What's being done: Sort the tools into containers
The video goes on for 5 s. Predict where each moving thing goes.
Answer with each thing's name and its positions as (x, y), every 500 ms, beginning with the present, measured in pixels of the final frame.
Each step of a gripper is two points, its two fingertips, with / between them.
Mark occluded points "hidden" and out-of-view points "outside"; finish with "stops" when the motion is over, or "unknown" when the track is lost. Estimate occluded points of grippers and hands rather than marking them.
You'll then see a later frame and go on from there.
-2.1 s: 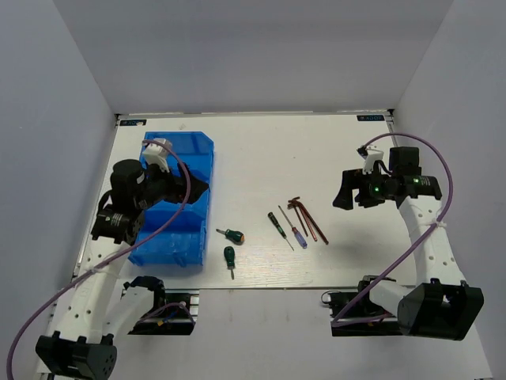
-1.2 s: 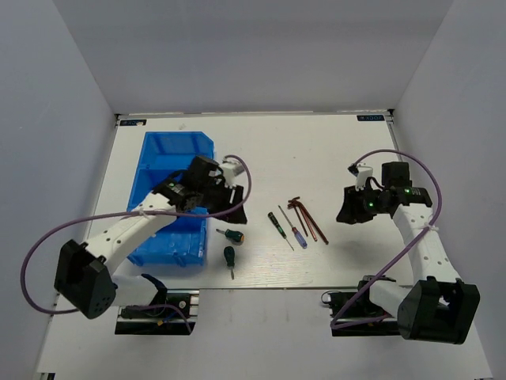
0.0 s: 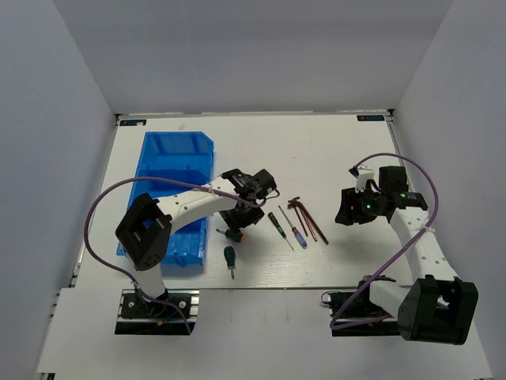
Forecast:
stubby green screwdriver with orange cap: (232, 235) (232, 235) (232, 235) (236, 199) (194, 234) hidden (184, 248) (184, 241) (186, 240) (186, 239) (180, 241)
stubby green screwdriver: (229, 260) (229, 260) (229, 260) (229, 260) (229, 260) (229, 260) (229, 260) (230, 259) (236, 253) (222, 240) (188, 236)
robot's left gripper: (239, 233)/(253, 224) (229, 242)/(243, 233) (230, 238)/(236, 234) (240, 198)/(250, 194) (187, 237)/(197, 231) (175, 244)/(187, 233) (176, 219)/(195, 203) (162, 206)/(183, 191) (164, 202)/(186, 188) (170, 197)/(190, 185) (169, 192)/(189, 183)
robot's right gripper: (336, 219)/(348, 217) (336, 220)/(348, 217) (336, 219)/(348, 217) (327, 225)/(328, 225) (294, 234)/(299, 225) (270, 255)/(276, 242) (230, 251)/(245, 240) (225, 258)/(241, 249) (226, 255)/(234, 249) (209, 237)/(215, 230) (173, 234)/(177, 225)

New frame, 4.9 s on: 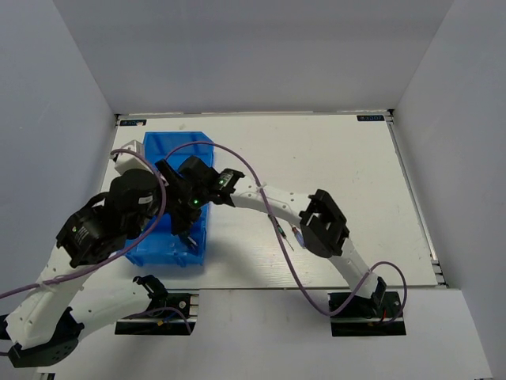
stubby green screwdriver with orange cap: (184, 239) (168, 245) (165, 243) (164, 243) (164, 243) (164, 243) (164, 243) (164, 243) (164, 243) (164, 243) hidden
blue and red handled screwdriver: (294, 230) (294, 230) (294, 230) (294, 230) (294, 230) (293, 227) (271, 203) hidden hidden hidden (174, 199)
robot's left gripper: (170, 191)/(191, 182) (182, 188)/(193, 185) (229, 200)/(240, 199) (239, 212)/(253, 211) (245, 210)/(259, 209) (244, 210)/(258, 209) (229, 180)/(243, 179) (221, 182)/(235, 182) (214, 185)/(229, 184) (240, 189)/(240, 189) (269, 220)/(280, 219)
robot's right gripper: (173, 231)/(176, 225) (183, 216)/(183, 215) (266, 211)/(273, 204) (296, 229)/(302, 224) (297, 235)/(303, 231) (299, 236)/(302, 234) (275, 209)/(278, 206) (211, 182)/(212, 180) (177, 186)/(180, 180) (224, 160)/(224, 160) (319, 197)/(325, 196)

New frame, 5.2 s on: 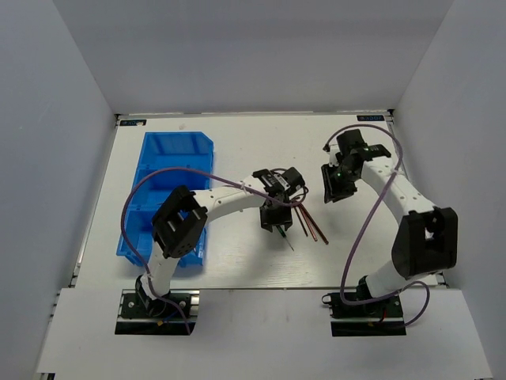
thin black and green screwdriver: (279, 229) (278, 230) (267, 225) (239, 202) (196, 187) hidden hidden hidden hidden hidden hidden
large brown hex key: (310, 219) (310, 219) (310, 219) (310, 219) (310, 219) (310, 219) (310, 219) (310, 218) (305, 208) (270, 181) (218, 150)
robot's left gripper: (272, 230)/(284, 228) (270, 230)/(282, 228) (271, 230)/(272, 230) (238, 201)/(240, 200) (188, 179)/(190, 178) (164, 192)/(178, 181) (183, 180)/(195, 175) (185, 186)/(199, 182) (185, 185)/(199, 181) (191, 180)/(205, 177) (183, 177)/(197, 174)
robot's right gripper: (326, 201)/(332, 200) (327, 207)/(334, 207) (324, 209)/(332, 209) (317, 217)/(317, 217) (312, 222)/(316, 219) (314, 223)/(325, 216) (315, 223)/(321, 220) (309, 223)/(315, 218) (311, 212)/(311, 212) (262, 164)/(262, 163) (207, 144)/(208, 143)

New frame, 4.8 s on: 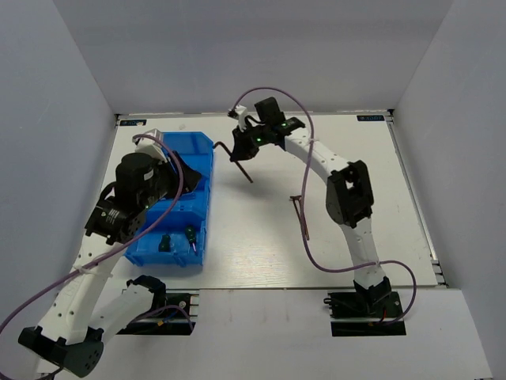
large brown hex key: (235, 160) (196, 137) (178, 154) hidden hidden hidden hidden hidden hidden hidden hidden
medium brown hex key: (303, 216) (303, 216) (303, 216) (303, 216) (303, 216) (303, 216) (303, 216) (304, 215) (303, 214) (266, 166) (212, 143)
robot's left gripper: (186, 177)/(200, 174) (183, 184)/(195, 180) (182, 188)/(194, 184) (203, 183)/(203, 183) (255, 197)/(263, 197) (269, 206)/(281, 206) (257, 215)/(270, 215) (252, 219)/(265, 217) (250, 221)/(262, 220) (247, 204)/(259, 203) (231, 175)/(243, 174)
robot's right gripper: (230, 158)/(230, 158) (192, 132)/(193, 131) (178, 150)/(180, 146) (207, 134)/(207, 134) (297, 182)/(305, 178) (307, 212)/(314, 209) (301, 214)/(307, 212) (302, 209)/(305, 208) (303, 207)/(303, 207) (265, 160)/(265, 160) (208, 134)/(208, 134)

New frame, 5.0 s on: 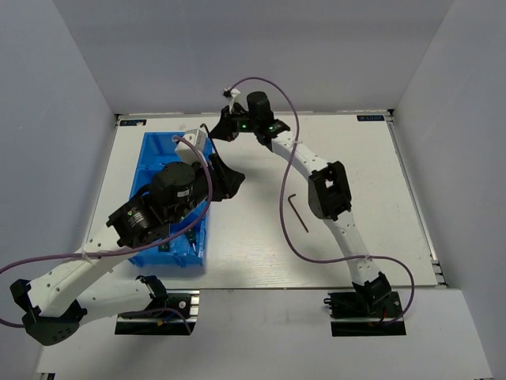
medium brown hex key: (213, 143) (192, 140) (175, 160) stops
small brown hex key: (297, 211) (297, 211) (297, 211) (297, 211) (297, 211) (297, 211) (297, 212) (294, 215) (280, 221) (277, 222) (275, 220)
robot's left gripper: (231, 175)/(243, 174) (223, 179)/(237, 179) (227, 181)/(243, 180) (268, 190)/(268, 190) (290, 205)/(301, 204) (286, 213)/(296, 211) (292, 215)/(301, 213) (291, 218)/(296, 217) (270, 230)/(275, 230) (271, 221)/(279, 223) (275, 221)/(275, 221)
robot's right gripper: (208, 134)/(208, 134) (189, 130)/(189, 130) (188, 154)/(191, 146) (252, 120)/(252, 120) (329, 194)/(340, 192) (337, 194)/(348, 194) (340, 202)/(350, 203) (341, 199)/(350, 201) stops

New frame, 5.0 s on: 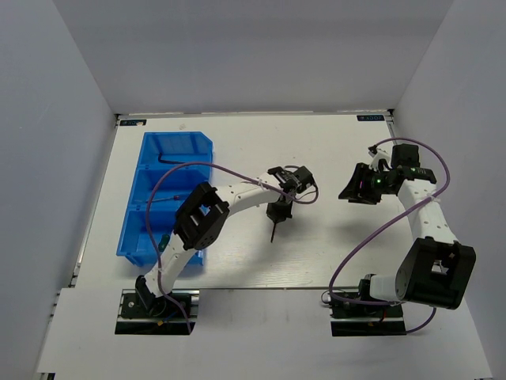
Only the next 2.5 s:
small brown hex key: (276, 222) (251, 183) (215, 148) (192, 150) (180, 160) hidden
robot's left gripper: (275, 221)/(275, 221) (250, 181)/(250, 181) (214, 137)/(214, 137) (184, 144)/(184, 144) (171, 156)/(181, 141) (199, 165)/(216, 163)
robot's right gripper: (340, 196)/(349, 199) (339, 207)/(339, 207) (335, 212)/(335, 212) (331, 214)/(332, 214) (332, 212)/(334, 212) (336, 211)/(354, 206)

